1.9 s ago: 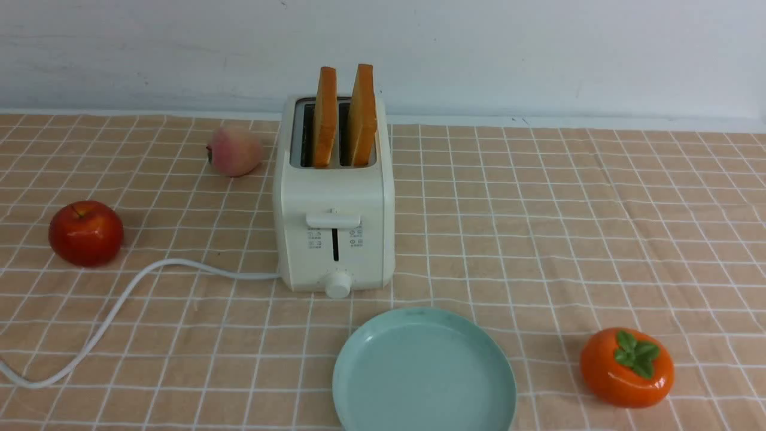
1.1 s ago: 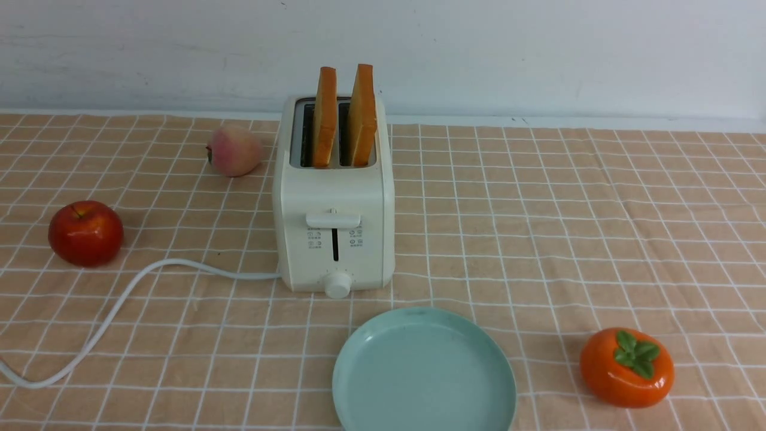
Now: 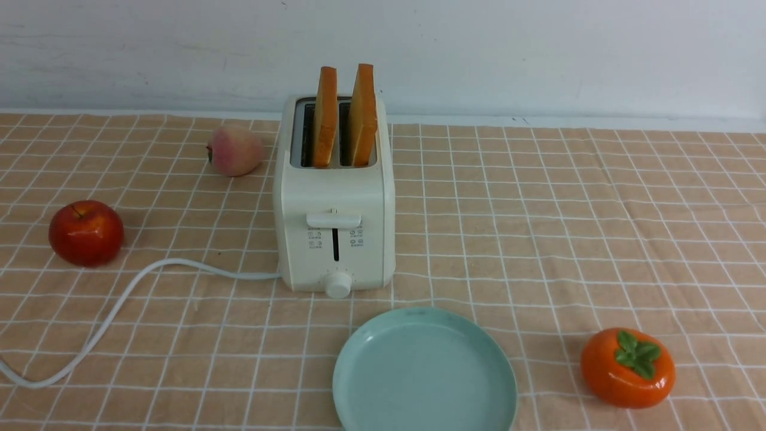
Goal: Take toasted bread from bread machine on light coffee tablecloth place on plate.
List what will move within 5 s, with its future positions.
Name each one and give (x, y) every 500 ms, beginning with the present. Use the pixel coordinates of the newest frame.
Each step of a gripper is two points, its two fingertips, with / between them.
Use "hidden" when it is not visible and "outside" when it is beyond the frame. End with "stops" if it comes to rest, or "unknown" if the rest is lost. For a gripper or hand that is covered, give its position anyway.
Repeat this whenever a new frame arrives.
toasted bread slice: (363, 119) (363, 119) (363, 119) (363, 119) (363, 119) (363, 118) (394, 94) (515, 42) (454, 321) (444, 351) (434, 381)
robot's left gripper: outside outside outside (20, 360)/(58, 345) (38, 369)/(75, 355) (42, 372)/(79, 360) (42, 372)/(79, 360) (42, 372)/(79, 361) (42, 372)/(79, 361) (53, 374)/(89, 362) (177, 298)/(203, 281)
robot's right gripper: outside outside outside (474, 106)/(492, 116) (356, 97)/(388, 101) (348, 109)/(378, 115) (368, 107)/(378, 109) outside (471, 293)/(482, 296) (430, 357)/(447, 365) (455, 279)/(501, 287)

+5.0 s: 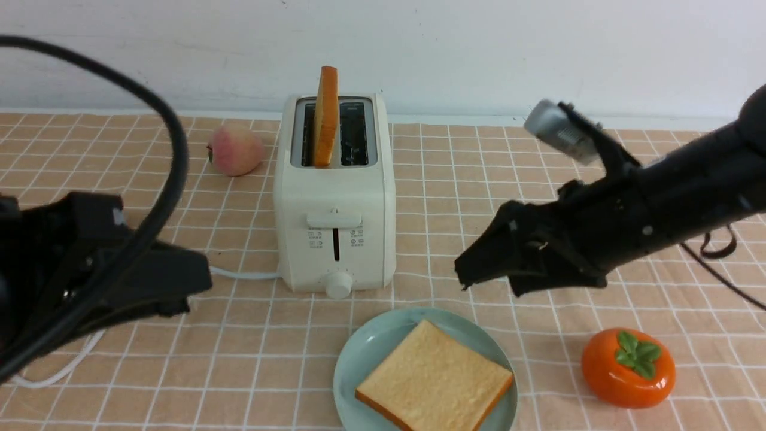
toasted bread slice: (326, 120) (326, 120) (326, 120) (326, 120) hidden (344, 224) (394, 301) (403, 344) (393, 354) stops
robot's left gripper: (177, 298)/(203, 281) (237, 152)/(274, 138) (303, 107)/(347, 100) (319, 133)/(329, 133) outside (357, 304)/(370, 304) (414, 343)/(424, 338) (313, 358)/(372, 355) (105, 376)/(139, 373) outside outside
robot's right gripper: (455, 279)/(501, 287) (567, 176)/(601, 164) (669, 225)/(698, 190) (671, 228)/(699, 193) (668, 191)/(702, 159) (664, 184)/(696, 155) (663, 197)/(693, 166) (665, 204)/(695, 173) (694, 186)/(715, 177) outside outside

